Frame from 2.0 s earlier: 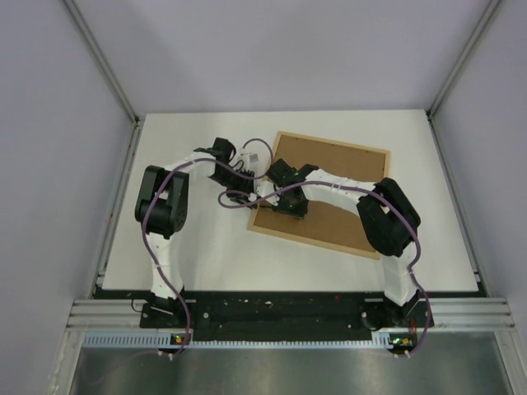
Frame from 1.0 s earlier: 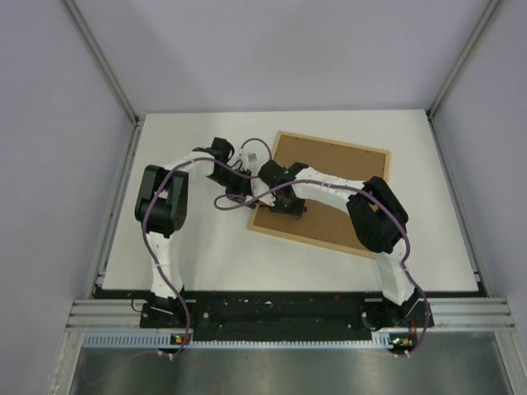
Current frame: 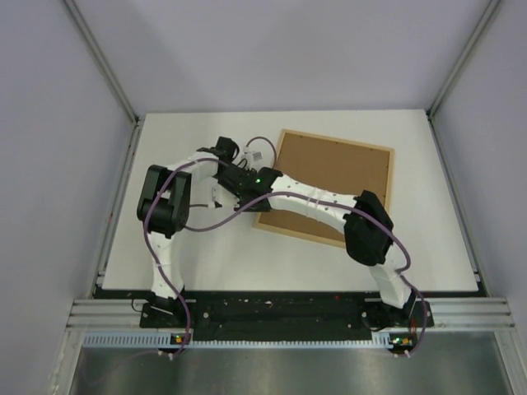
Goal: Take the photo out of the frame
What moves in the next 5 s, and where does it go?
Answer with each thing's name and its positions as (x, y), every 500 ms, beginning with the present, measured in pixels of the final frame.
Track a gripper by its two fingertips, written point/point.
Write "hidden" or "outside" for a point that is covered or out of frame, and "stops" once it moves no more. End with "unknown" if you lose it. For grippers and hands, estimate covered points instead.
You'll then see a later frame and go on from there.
wooden picture frame: (329, 188) (329, 188) (329, 188) (328, 188) (328, 189) (328, 189) (329, 193) (330, 201) stops
red-handled screwdriver: (217, 204) (284, 196) (324, 192) (322, 193) (321, 193) (320, 193) (319, 194) (318, 198) (319, 198) (320, 195) (322, 190)
robot's left gripper: (258, 205)/(260, 205) (258, 187)/(264, 188) (262, 196)/(270, 199) (254, 197)/(264, 202) (254, 196)/(264, 202) (258, 199)/(266, 204) (261, 199)/(261, 200) (260, 200)/(261, 200) (251, 195)/(252, 195) (250, 175)/(261, 176) (262, 177)/(273, 180)
robot's right gripper: (264, 203)/(264, 198) (308, 182)/(310, 178) (320, 194)/(322, 190) (316, 194)/(318, 190) (316, 195)/(318, 191) (315, 196)/(318, 192) (314, 196)/(316, 192) (314, 201)/(316, 197) (314, 201)/(316, 197) (315, 200)/(317, 196) (317, 194)/(320, 190)

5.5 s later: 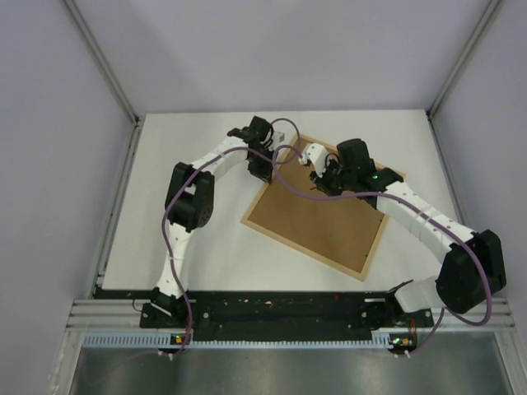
wooden picture frame: (327, 202) (317, 204) (315, 205) (318, 206) (322, 206) (324, 207) (324, 207) (324, 206) (319, 205) (311, 202) (311, 202)
red-handled screwdriver: (324, 184) (319, 174) (315, 171) (315, 172) (315, 174) (321, 170) (331, 163) (328, 166) (312, 170) (298, 177) (288, 188)
robot's left gripper: (266, 180)/(268, 181) (255, 189)/(258, 189) (250, 190)/(250, 190) (253, 189)/(253, 189) (257, 185)/(263, 182) (261, 179)/(268, 179) (267, 174)/(273, 174) (270, 174)/(270, 174) (261, 178)/(263, 177) (249, 181)/(253, 180) (237, 174)/(245, 170)
robot's right gripper: (318, 186)/(320, 182) (313, 179)/(315, 176) (313, 169)/(315, 171) (306, 172)/(308, 175) (304, 176)/(306, 179) (324, 166)/(326, 169) (329, 161)/(331, 164) (328, 165)/(330, 167) (310, 169)/(312, 172) (296, 176)/(298, 179) (288, 187)/(290, 190)

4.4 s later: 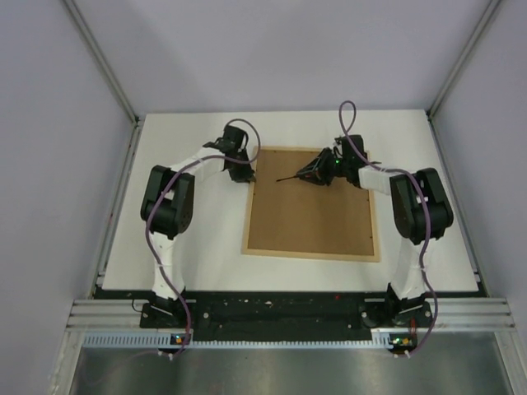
red-handled screwdriver: (299, 175) (289, 188) (282, 188) (278, 191) (275, 193) (274, 195) (276, 192) stops
robot's left gripper: (250, 181)/(252, 180) (239, 174)/(246, 171) (241, 180)/(244, 179) (243, 187)/(244, 187) (246, 191)/(246, 191) (247, 191)/(247, 191) (249, 191)/(249, 191) (250, 191)/(250, 191) (244, 190)/(244, 190) (244, 191)/(244, 191) (248, 193)/(248, 193)
robot's right gripper: (297, 175)/(299, 178) (288, 187)/(290, 190) (282, 188)/(284, 191) (277, 190)/(279, 192) (274, 193)/(275, 196) (276, 193)/(277, 196) (277, 189)/(279, 193) (275, 187)/(277, 190) stops

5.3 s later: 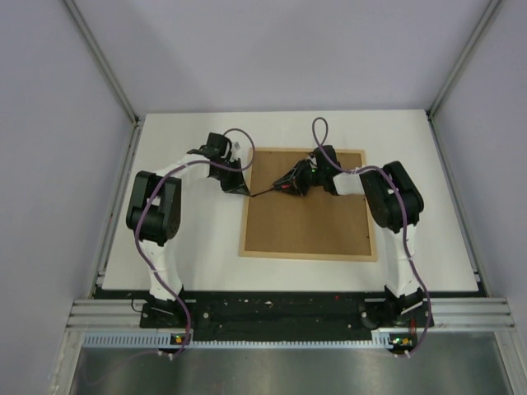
red-handled screwdriver: (273, 188) (274, 188) (274, 187) (273, 186) (271, 184) (267, 182) (263, 179) (257, 181) (247, 183) (256, 182) (282, 181)
robot's right gripper: (275, 186)/(277, 189) (276, 184)/(278, 188) (275, 184)/(277, 187) (274, 184)/(276, 187) (272, 182)/(274, 185) (269, 178)/(271, 181) (259, 170)/(262, 172) (253, 171)/(256, 172) (244, 171)/(247, 173) (240, 178)/(243, 179) (269, 167)/(271, 168)

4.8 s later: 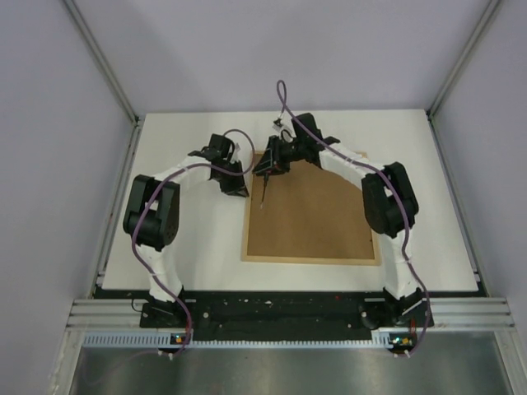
wooden picture frame: (310, 207) (310, 207) (310, 207) (310, 207) (310, 207) (310, 207) (310, 209) (312, 209) (312, 209) (318, 213) (321, 215)
red-handled screwdriver: (266, 181) (306, 181) (310, 186) (310, 187) (310, 186) (310, 186) (310, 187) (309, 186) (305, 177) (302, 173) (302, 172)
robot's left gripper: (245, 195)/(248, 194) (241, 185)/(255, 184) (242, 196)/(257, 198) (246, 198)/(255, 199) (246, 198)/(252, 198) (246, 199)/(251, 200) (245, 201)/(249, 200) (248, 187)/(253, 185) (247, 179)/(252, 178) (253, 189)/(254, 189) (250, 162)/(258, 159)
robot's right gripper: (254, 174)/(256, 175) (295, 175)/(297, 175) (297, 180)/(299, 180) (297, 180)/(300, 180) (297, 179)/(299, 179) (297, 179)/(299, 179) (296, 182)/(299, 182) (297, 181)/(300, 182) (297, 163)/(300, 165) stops

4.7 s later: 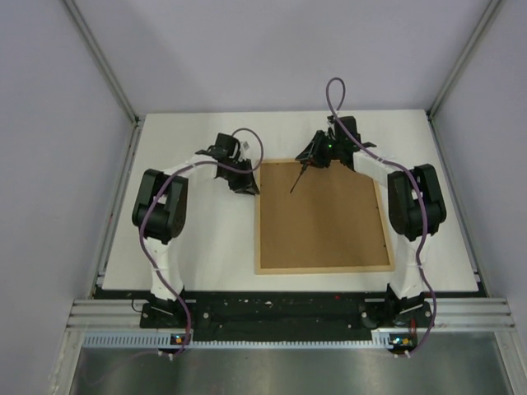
red-handled screwdriver: (302, 172) (301, 172) (299, 171) (297, 167) (297, 169) (298, 173) (298, 176) (296, 178) (295, 180) stops
robot's left gripper: (253, 192)/(257, 191) (266, 159)/(274, 157) (287, 173)/(294, 174) (288, 180)/(294, 182) (293, 183)/(293, 183) (289, 191)/(289, 191) (285, 195)/(285, 195) (282, 198)/(282, 198) stops
robot's right gripper: (297, 159)/(300, 161) (295, 161)/(298, 163) (293, 160)/(295, 163) (290, 156)/(292, 158) (289, 153)/(294, 157) (308, 153)/(308, 155) (299, 170)/(299, 171) (297, 185)/(298, 185) stops

